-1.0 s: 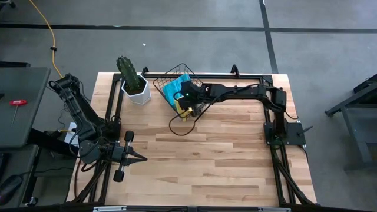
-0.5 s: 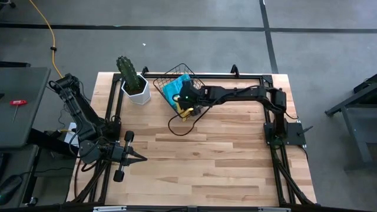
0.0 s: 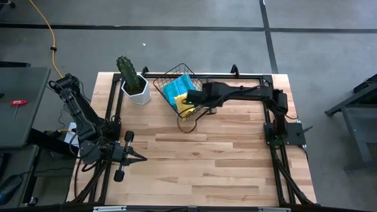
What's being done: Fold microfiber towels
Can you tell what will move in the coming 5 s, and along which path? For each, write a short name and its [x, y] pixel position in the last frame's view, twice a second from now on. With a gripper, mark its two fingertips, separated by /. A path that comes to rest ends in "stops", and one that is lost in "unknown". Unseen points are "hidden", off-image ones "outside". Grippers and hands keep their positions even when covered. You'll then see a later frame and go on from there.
robot's left gripper: [147, 160]/[147, 160] [148, 159]/[148, 159] [155, 129]/[155, 129] [150, 122]/[150, 122] [147, 125]/[147, 125] stops
robot's right gripper: [204, 96]/[203, 88] [231, 102]/[233, 97] [227, 110]/[228, 109] [227, 112]/[227, 112] [226, 118]/[226, 118] [228, 119]/[228, 119] [232, 119]/[232, 119] [236, 119]/[236, 119] stops

